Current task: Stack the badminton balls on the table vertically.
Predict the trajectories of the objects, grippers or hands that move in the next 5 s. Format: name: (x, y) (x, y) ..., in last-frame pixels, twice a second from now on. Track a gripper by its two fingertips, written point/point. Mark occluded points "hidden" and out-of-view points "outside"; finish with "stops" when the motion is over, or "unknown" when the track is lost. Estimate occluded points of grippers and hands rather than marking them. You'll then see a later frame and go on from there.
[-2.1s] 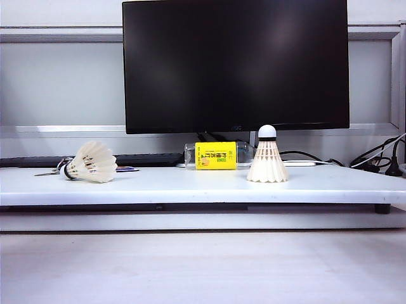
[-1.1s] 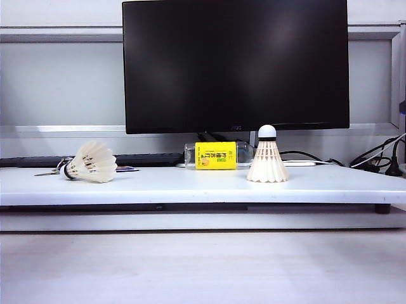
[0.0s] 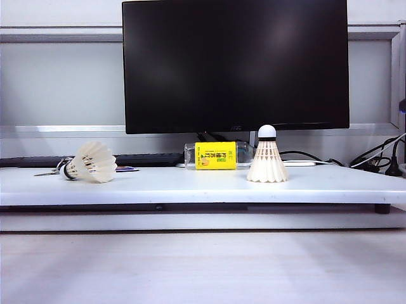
robot's left gripper: outside (25, 113)/(29, 107) (39, 93)/(52, 81) (37, 94)/(48, 91) (36, 120)/(45, 130) (55, 148)/(63, 159) (55, 143)/(89, 131) (55, 144)/(92, 138) (38, 139)/(77, 133) (51, 144)/(90, 140) (31, 141)/(72, 141)
robot's right gripper: (402, 108)/outside (400, 112)/(405, 118) (401, 119)/outside (402, 120)/outside (402, 120)/outside (402, 121)/outside (403, 121)/outside (404, 121)/outside (404, 122)/outside (404, 122)/outside (398, 121)/(404, 127)

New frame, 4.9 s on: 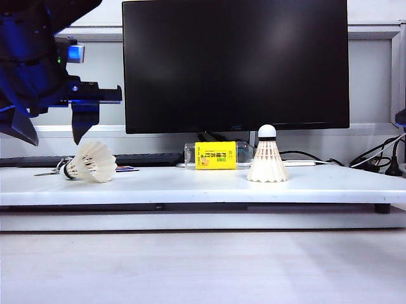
robot's left gripper: (37, 141)/(77, 140) (10, 141)/(53, 146) (23, 147)/(66, 145) (27, 151)/(56, 151) (30, 161)/(61, 160) (50, 146)/(80, 141) (58, 159)/(87, 156) (44, 159)/(75, 159) (68, 146)/(80, 145) (61, 139)/(63, 139) (35, 118)/(52, 114)

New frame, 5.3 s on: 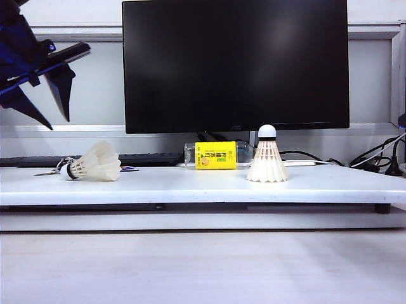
robot's left gripper: (49, 128)/(66, 119) (60, 155)/(72, 144) (55, 167)/(65, 155) (64, 171)/(73, 159) (55, 170)/(64, 158) (58, 170)/(67, 157) (59, 170)/(69, 157) (63, 177)/(74, 164) (65, 177)/(75, 164) (61, 180)/(75, 162) (59, 181)/(76, 160)

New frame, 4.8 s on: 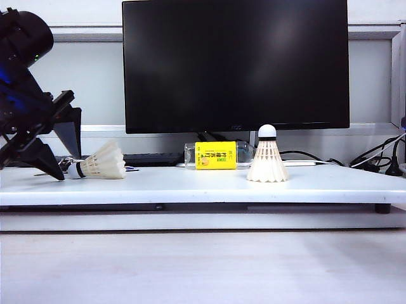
white feather shuttlecock: (99, 162) (99, 162) (103, 162) (107, 162) (111, 161) (114, 161) (132, 136) (174, 114) (207, 106) (239, 99) (244, 94)
robot's left gripper: (60, 180)/(77, 159) (63, 175)/(77, 155) (70, 180)/(82, 160) (72, 179)/(81, 165) (83, 180)/(91, 165) (87, 177)/(92, 166) (109, 145)/(113, 133) (154, 114)/(160, 101) (192, 93)/(200, 81) (221, 78)/(233, 69) (232, 66)/(245, 62)

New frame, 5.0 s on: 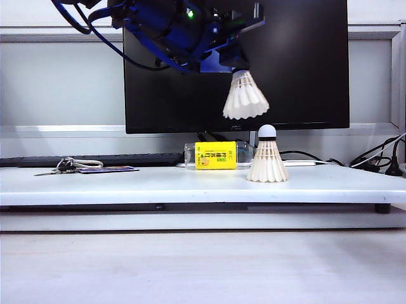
white feather shuttlecock: (244, 94) (249, 99) (261, 100) (262, 124) (261, 135) (262, 137) stops
robot's left gripper: (231, 66)/(245, 62) (235, 75)/(250, 71) (249, 71)/(265, 67) (253, 100)/(269, 98) (253, 110)/(269, 110) (252, 110)/(269, 110) (244, 102)/(281, 101) (194, 15)/(231, 8) outside outside outside

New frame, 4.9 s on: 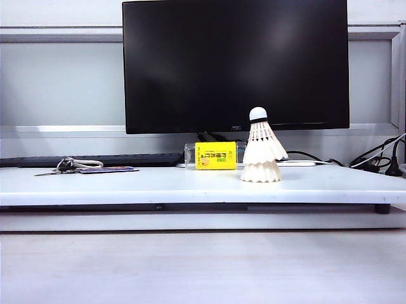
robot's left gripper: outside outside outside outside (5, 32)/(7, 31) (10, 63)/(12, 63) (12, 94)/(14, 95) (11, 109)/(13, 109) (10, 139)/(12, 140) (10, 140)/(12, 140) (8, 130)/(10, 131)

